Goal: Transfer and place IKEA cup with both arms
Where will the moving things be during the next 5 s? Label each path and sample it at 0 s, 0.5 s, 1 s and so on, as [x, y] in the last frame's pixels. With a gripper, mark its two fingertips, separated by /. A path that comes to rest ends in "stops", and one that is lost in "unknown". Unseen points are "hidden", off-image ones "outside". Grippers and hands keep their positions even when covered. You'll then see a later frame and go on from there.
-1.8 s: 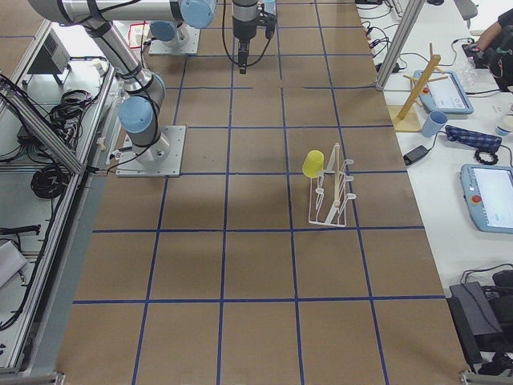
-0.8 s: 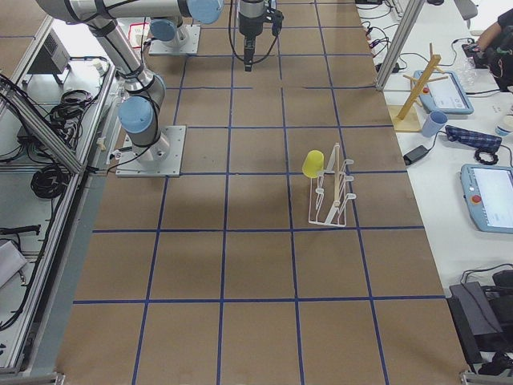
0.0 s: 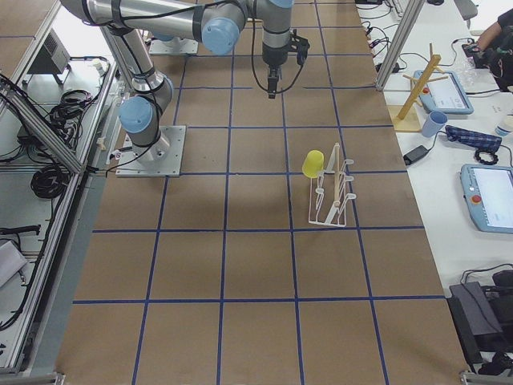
yellow plastic cup: [313, 164] [313, 164] [313, 164] [313, 164] [313, 164] [313, 164] [313, 164] [314, 162] [315, 158] [313, 145] [308, 125]
robot's right gripper: [273, 79]/[271, 98] [295, 109]/[294, 129] [308, 138]/[309, 158] [313, 149]/[314, 169] [314, 147]/[316, 167] [316, 150]/[317, 170] [318, 153]/[319, 170] [318, 154]/[320, 168] [321, 149]/[323, 164] [323, 140]/[324, 155] [316, 120]/[318, 136]

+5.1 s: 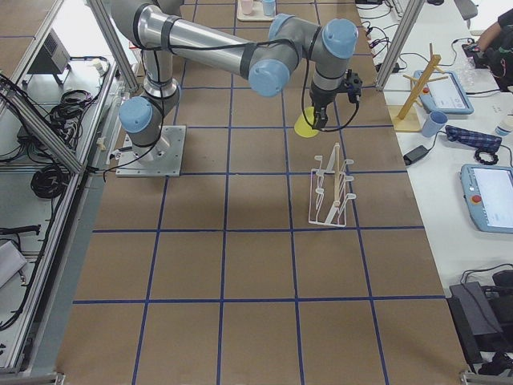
yellow plastic cup: [307, 122] [304, 84] [302, 45] [299, 7] hidden hidden hidden hidden hidden hidden hidden
robot's right gripper: [315, 114]/[316, 130] [310, 50]/[309, 69] [315, 16]/[314, 36] [304, 2]/[304, 20] outside/[299, 3] outside outside stops

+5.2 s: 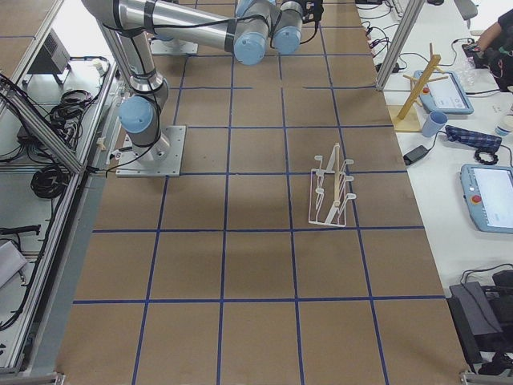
robot's right gripper: outside outside outside outside/[296, 7] [291, 9]/[287, 37] [268, 35]/[263, 60] [264, 62]/[257, 81] [259, 62]/[253, 79] [256, 64]/[251, 80] stops

